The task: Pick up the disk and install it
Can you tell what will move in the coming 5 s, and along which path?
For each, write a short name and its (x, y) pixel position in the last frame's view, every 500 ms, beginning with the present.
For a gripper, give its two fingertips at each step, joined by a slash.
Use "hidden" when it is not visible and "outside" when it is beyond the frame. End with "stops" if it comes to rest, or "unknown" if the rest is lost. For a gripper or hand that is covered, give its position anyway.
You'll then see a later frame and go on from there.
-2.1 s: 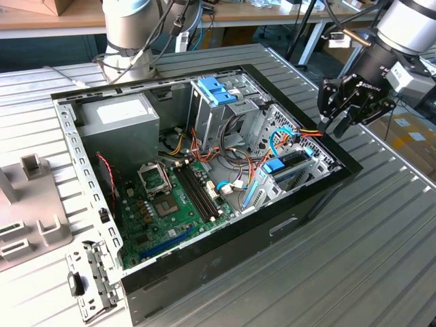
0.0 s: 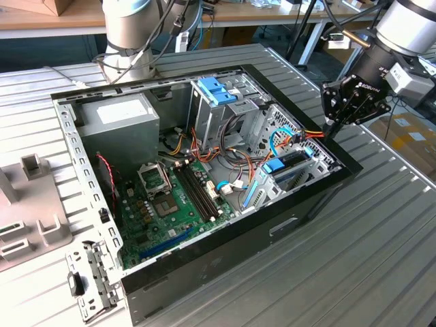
multicolored SATA power cable: (305, 136) (304, 135) (303, 134) (303, 134) (302, 134) (301, 134) (299, 135) (297, 135) (295, 136) (293, 137) (290, 138)
gripper: (328, 130)/(331, 130) (328, 129)/(331, 130) (328, 127)/(331, 128) (326, 126)/(329, 127) (326, 126)/(329, 127) (323, 127)/(327, 128) (321, 128)/(325, 129) (319, 129)/(322, 130) (315, 130)/(319, 131) (312, 132)/(316, 132) (310, 133)/(314, 133)

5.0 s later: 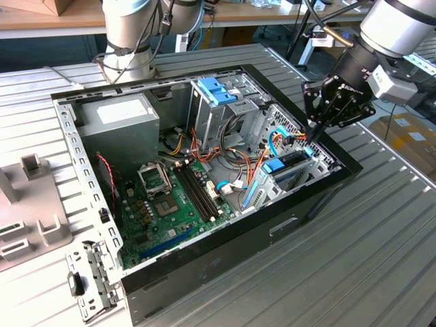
gripper: (310, 133)/(314, 133) (308, 134)/(312, 134) (306, 135)/(309, 135) (304, 135)/(307, 136) stops

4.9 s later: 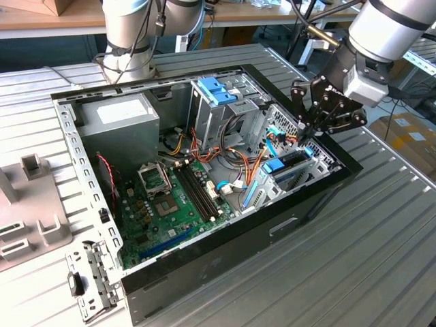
gripper: (302, 136)/(305, 137) (302, 136)/(306, 137) (302, 136)/(306, 137) (302, 135)/(306, 138) (302, 136)/(305, 138) (300, 137)/(303, 139) (298, 138)/(301, 140) (296, 139)/(299, 141) stops

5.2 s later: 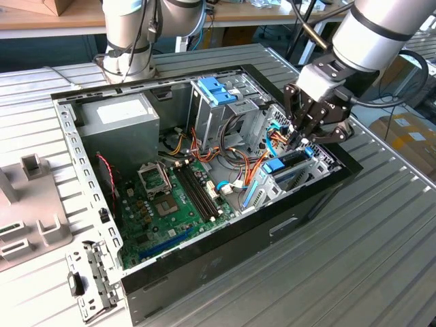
gripper: (294, 141)/(297, 144) (294, 141)/(296, 144) (294, 142)/(296, 144) (294, 142)/(297, 145) (296, 141)/(299, 144) (298, 141)/(300, 144) (298, 144)/(300, 147) (299, 149)/(302, 152) (298, 148)/(303, 154) stops

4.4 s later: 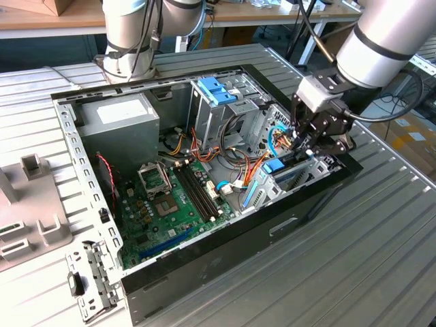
gripper: (298, 148)/(303, 154) (298, 146)/(305, 155) (299, 146)/(305, 153) (303, 149)/(303, 149) (302, 150)/(302, 150) (302, 150)/(302, 150) (304, 146)/(304, 146) (305, 144)/(306, 144) (308, 142)/(308, 142) (313, 135)/(313, 135) (314, 132)/(315, 133)

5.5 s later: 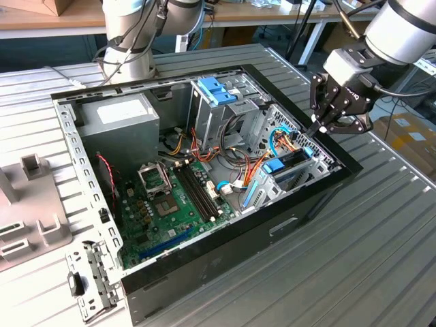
gripper: (315, 132)/(315, 133) (315, 132)/(315, 133) (312, 129)/(317, 135) (308, 123)/(323, 141) (306, 122)/(321, 141) (301, 121)/(316, 140) (296, 122)/(311, 140) (293, 123)/(308, 142) (291, 126)/(306, 145) (291, 126)/(306, 145) (293, 130)/(303, 143)

